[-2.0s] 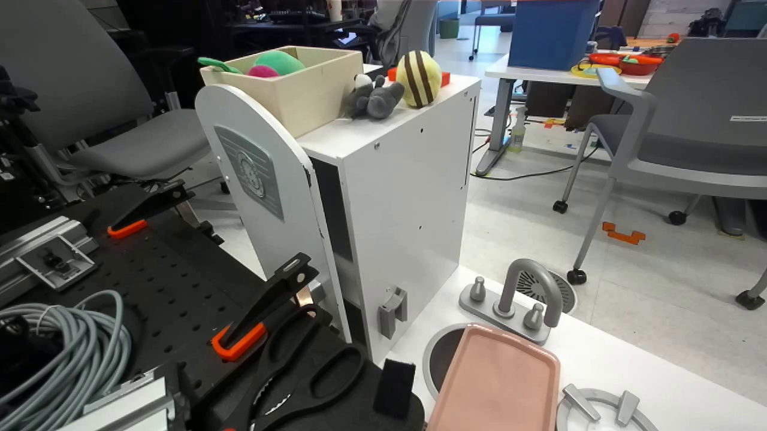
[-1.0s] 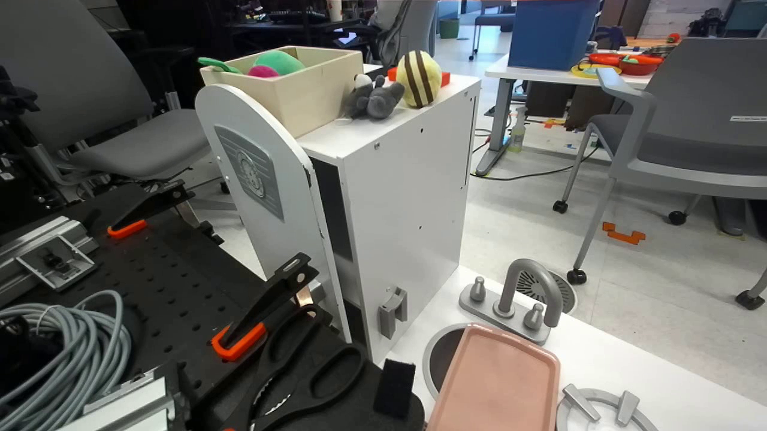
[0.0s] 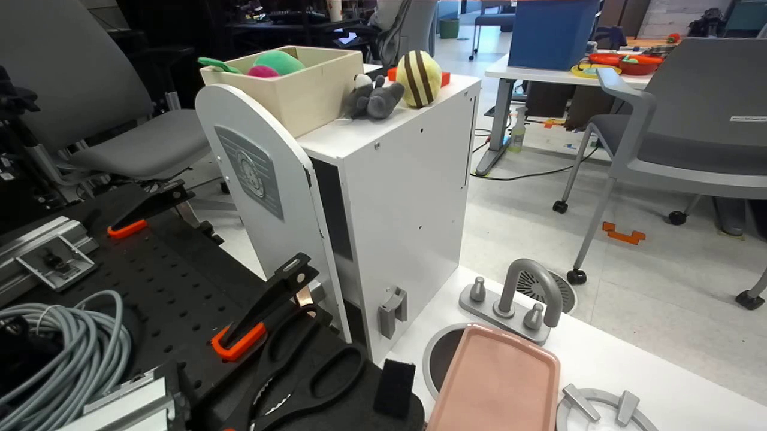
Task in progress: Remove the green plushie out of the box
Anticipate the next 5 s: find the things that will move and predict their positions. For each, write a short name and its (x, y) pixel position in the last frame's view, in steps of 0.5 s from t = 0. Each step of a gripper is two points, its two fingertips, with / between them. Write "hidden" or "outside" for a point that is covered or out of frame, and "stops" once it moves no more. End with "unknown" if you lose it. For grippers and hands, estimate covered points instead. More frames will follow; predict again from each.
green round plushie: (277, 74) (277, 74) (277, 74) (277, 74) (277, 74) (277, 74) (279, 76) (286, 78) (289, 67) (290, 44) hidden
black robot gripper: outside outside outside outside outside (306, 66)/(256, 54) (302, 76)/(261, 66) (293, 80)/(274, 69) (289, 66)/(275, 56) (288, 38)/(274, 31) outside

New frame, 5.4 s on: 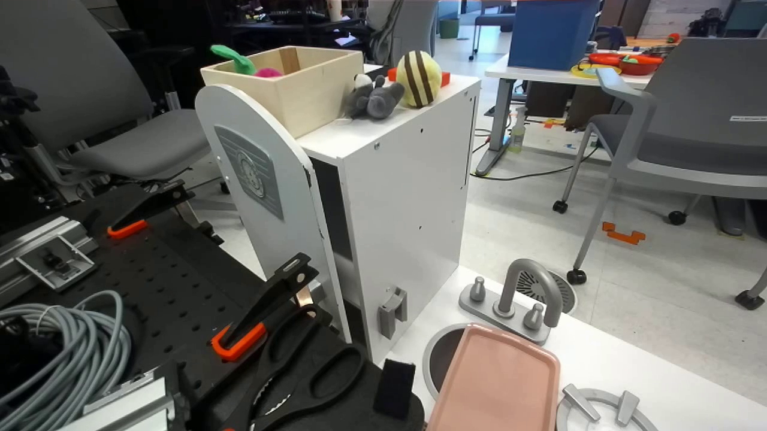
green round plushie: hidden hidden hidden hidden hidden hidden hidden (477, 327) (451, 295) (443, 299) (436, 312)

